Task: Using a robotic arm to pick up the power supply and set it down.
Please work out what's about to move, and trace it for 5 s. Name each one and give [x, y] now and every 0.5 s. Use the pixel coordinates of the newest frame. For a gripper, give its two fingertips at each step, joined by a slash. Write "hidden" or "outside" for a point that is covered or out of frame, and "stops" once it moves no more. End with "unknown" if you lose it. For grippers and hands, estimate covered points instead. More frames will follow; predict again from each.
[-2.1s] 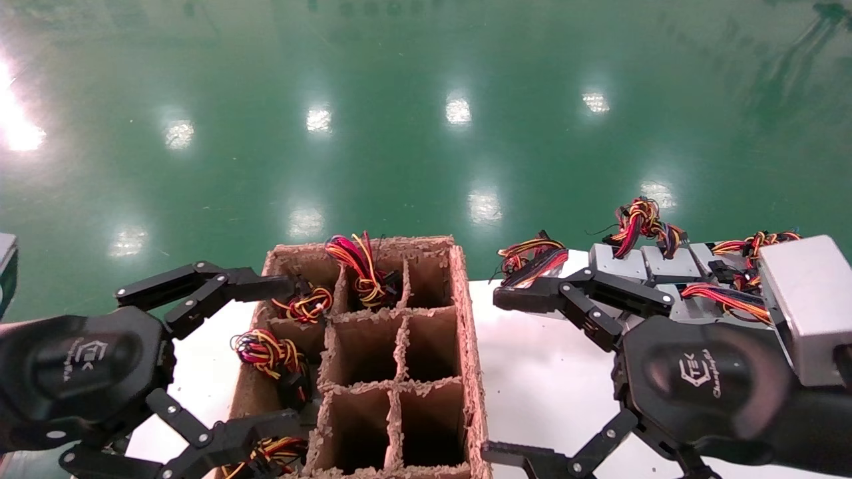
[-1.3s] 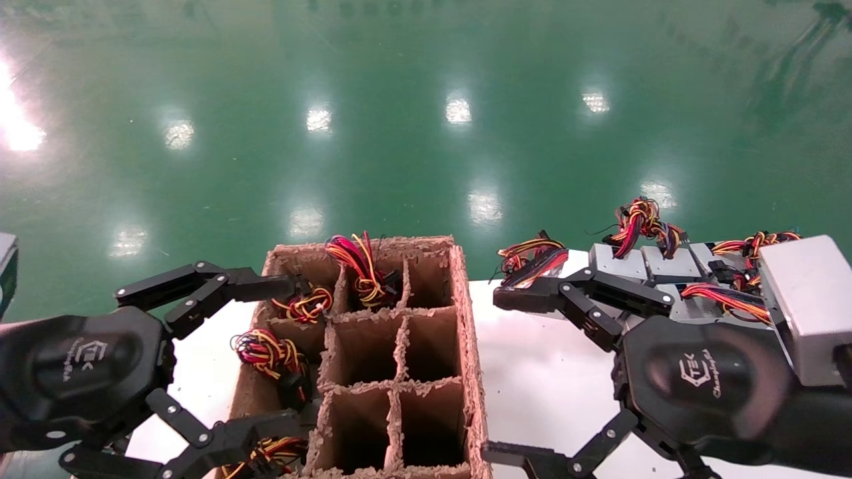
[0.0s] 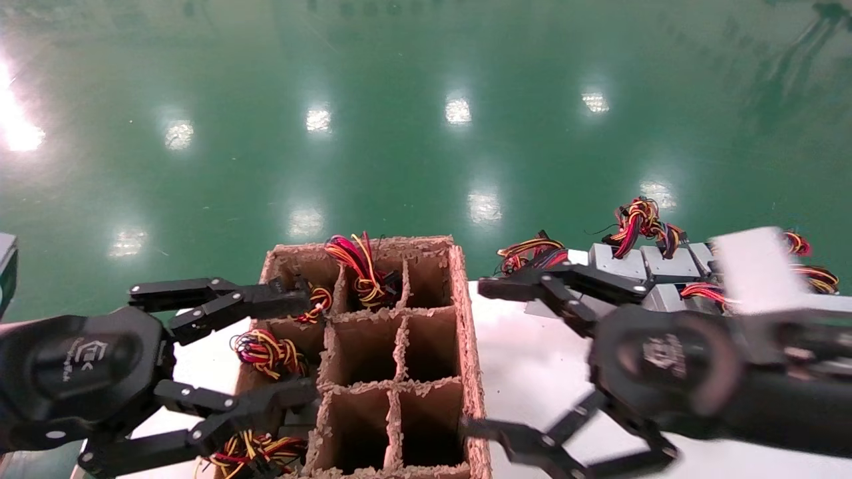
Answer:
gray power supply with colored wires: [370, 313] [370, 313] [370, 313] [370, 313] [370, 313] [370, 313] [370, 306] [372, 268] [406, 198] [483, 132] [591, 168]
robot's left gripper: [309, 395]/[304, 302] [318, 364]/[316, 325] [319, 348]/[319, 339] stops
robot's right gripper: [489, 419]/[498, 315] [406, 323]/[430, 257] [351, 285]/[382, 237] [344, 291]/[374, 251] [340, 291]/[361, 263] [348, 283]/[356, 272] [351, 267]/[353, 264] [360, 188]/[362, 186] [389, 46]/[391, 45] outside [625, 31]/[627, 31]

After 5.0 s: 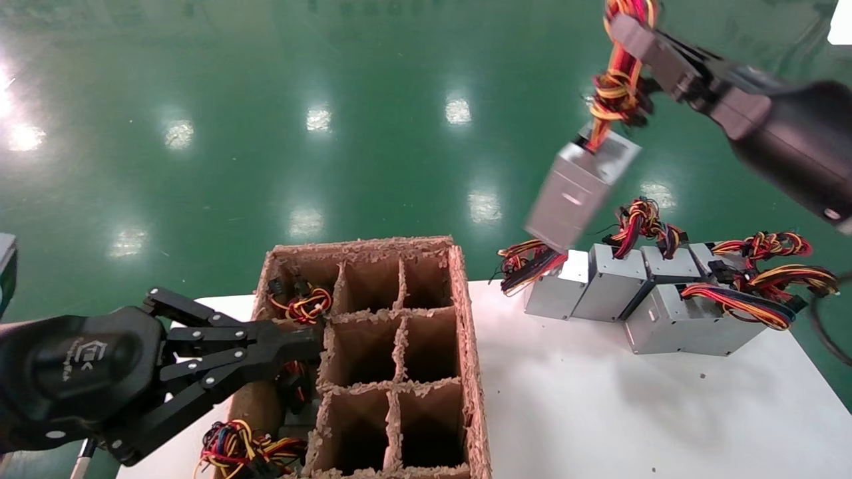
gray power supply with colored wires: [591, 168] [607, 238] [611, 315] [619, 324] [626, 324] [632, 319] [632, 313] stops
robot's right gripper: [625, 31]/[627, 31] [657, 128]/[659, 128] [661, 211]/[663, 210] [675, 238]/[677, 238] [688, 257]/[690, 257] [689, 255]/[692, 255] [676, 249]/[678, 249] [672, 248]/[675, 248] [669, 245]/[673, 246] [661, 238]/[679, 241] [657, 227]/[694, 232]

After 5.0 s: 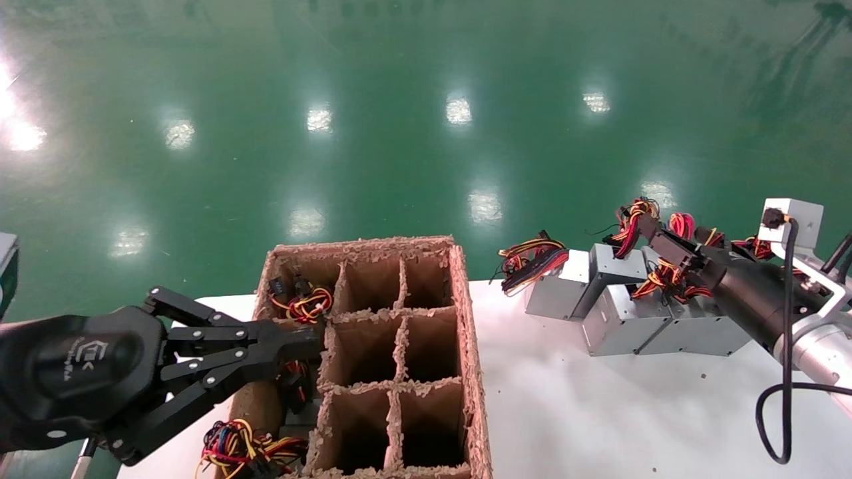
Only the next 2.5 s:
robot's left gripper: [319, 347]/[319, 340] [319, 347]/[319, 340] [319, 347]/[319, 340] [319, 347]/[319, 340] [319, 351]/[318, 336] [316, 376]/[312, 316]
robot's right gripper: [657, 227]/[694, 232] [631, 191]/[679, 188] [580, 191]/[626, 183] [538, 211]/[580, 189] [507, 255]/[542, 213] [498, 348]/[518, 269]

